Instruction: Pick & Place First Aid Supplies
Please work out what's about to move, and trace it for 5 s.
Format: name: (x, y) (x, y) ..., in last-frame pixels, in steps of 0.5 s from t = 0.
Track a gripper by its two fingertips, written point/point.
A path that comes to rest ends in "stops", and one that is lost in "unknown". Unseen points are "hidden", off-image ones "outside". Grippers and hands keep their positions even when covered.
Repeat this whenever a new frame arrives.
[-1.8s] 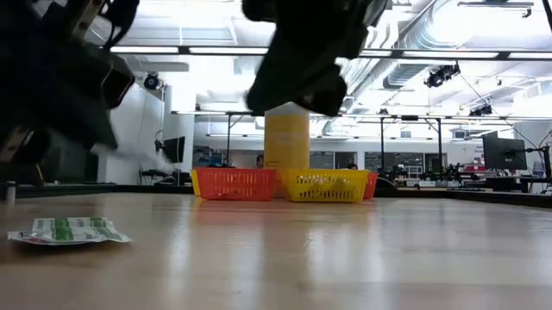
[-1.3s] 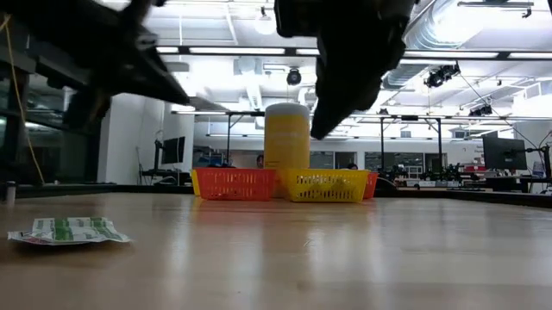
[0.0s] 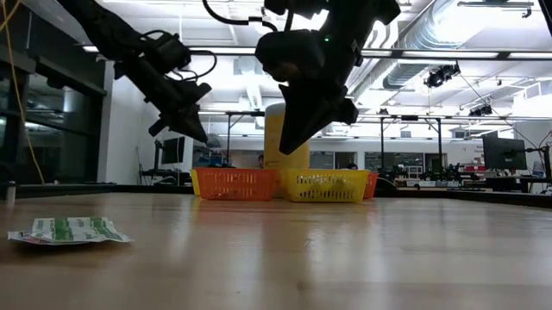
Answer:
small white packet: (216, 141) (218, 158) hidden hidden hidden hidden hidden hidden hidden hidden hidden
robot's left gripper: (207, 139)/(207, 139) (213, 156)/(213, 156) (210, 162)/(214, 161) (195, 161)/(200, 158) (169, 143)/(175, 139) (143, 145)/(151, 136) (140, 146)/(147, 138) (153, 160)/(159, 150) (145, 162)/(150, 148) (124, 163)/(129, 144) (112, 178)/(120, 157)
robot's right gripper: (285, 152)/(285, 152) (284, 152)/(284, 152) (284, 152)/(284, 152) (280, 150)/(280, 150) (280, 144)/(280, 144) (287, 139)/(287, 139) (284, 119)/(284, 119) (261, 94)/(261, 94) (201, 116)/(201, 116) (118, 113)/(118, 113) (110, 195)/(110, 195)

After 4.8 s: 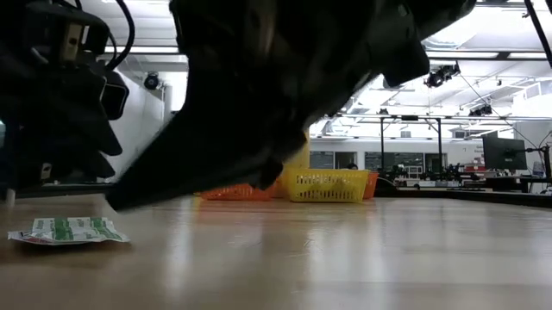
green and white bandage packet: (78, 229) (71, 228) (64, 227) (69, 221) (77, 214) (79, 210) (98, 207) (186, 136) (235, 34) hidden hidden
red and white packet: (55, 235) (47, 236) (38, 237) (44, 232) (51, 227) (49, 227) stops
robot's left gripper: (111, 176)/(118, 156) (102, 199)/(111, 178) (60, 213)/(70, 192) (49, 211)/(61, 188) (63, 201)/(75, 177) (68, 194)/(73, 185) (79, 189)/(80, 189) (167, 110)/(167, 110) (221, 8)/(221, 8) outside outside
robot's right gripper: (110, 191)/(110, 191) (109, 189)/(109, 189) (94, 253)/(94, 253) (102, 243)/(102, 243) (106, 238)/(106, 238) (106, 237)/(106, 237) (114, 224)/(114, 224) (215, 77)/(215, 77) outside/(274, 2) outside outside

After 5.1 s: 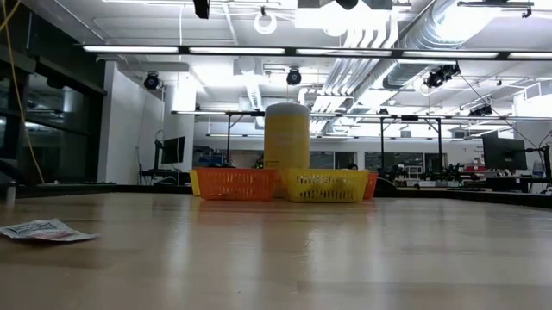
green and white bandage packet: hidden hidden hidden (308, 46) (340, 113) (337, 161) hidden hidden hidden hidden hidden
robot's left gripper: outside outside outside outside (197, 18)/(201, 1) (184, 32)/(187, 19) (178, 38)/(180, 26) (178, 38)/(180, 27) (177, 39)/(180, 27) (146, 79)/(150, 65) (144, 104)/(138, 87)
robot's right gripper: outside outside outside (335, 50)/(335, 50) (363, 108)/(363, 108) (347, 153)/(347, 153) (346, 175)/(346, 175) (348, 176)/(348, 176) (342, 162)/(346, 163) (338, 131)/(343, 134) (344, 84)/(345, 90)

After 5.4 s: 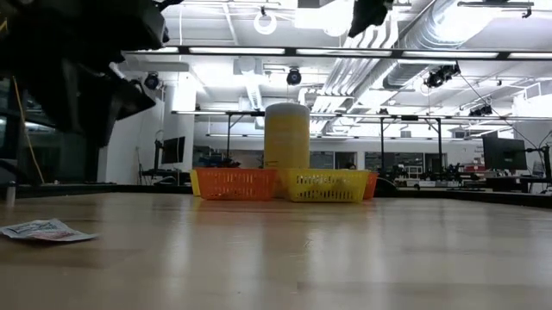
red and white packet: (47, 231) (47, 231) (47, 231) (48, 231) (51, 230) (57, 231) (96, 208) (228, 124) (257, 132) (244, 148) (233, 155)
robot's left gripper: (102, 145)/(72, 131) (84, 190)/(41, 181) (68, 241)/(16, 243) (38, 269)/outside (7, 289)/outside outside (101, 216)/(101, 216) (227, 125)/(227, 125) (257, 135)/(257, 135) (243, 146)/(243, 146) (228, 154)/(230, 154)
robot's right gripper: (352, 29)/(350, 40) (361, 1)/(357, 14) outside/(360, 2) outside outside outside outside outside outside outside outside

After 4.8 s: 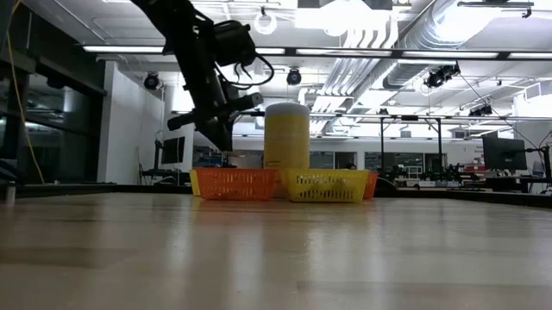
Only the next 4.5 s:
robot's left gripper: (230, 153)/(230, 153) (227, 154)/(233, 153) (230, 134)/(235, 133) (203, 101)/(207, 96) (170, 91)/(172, 84) (149, 88)/(150, 82) (147, 87)/(147, 81) (146, 91)/(147, 86) stops
robot's right gripper: outside outside outside/(381, 4) (408, 27)/(402, 47) (408, 74)/(403, 95) (421, 74)/(416, 94) (430, 65)/(424, 84) (429, 72)/(423, 86) stops

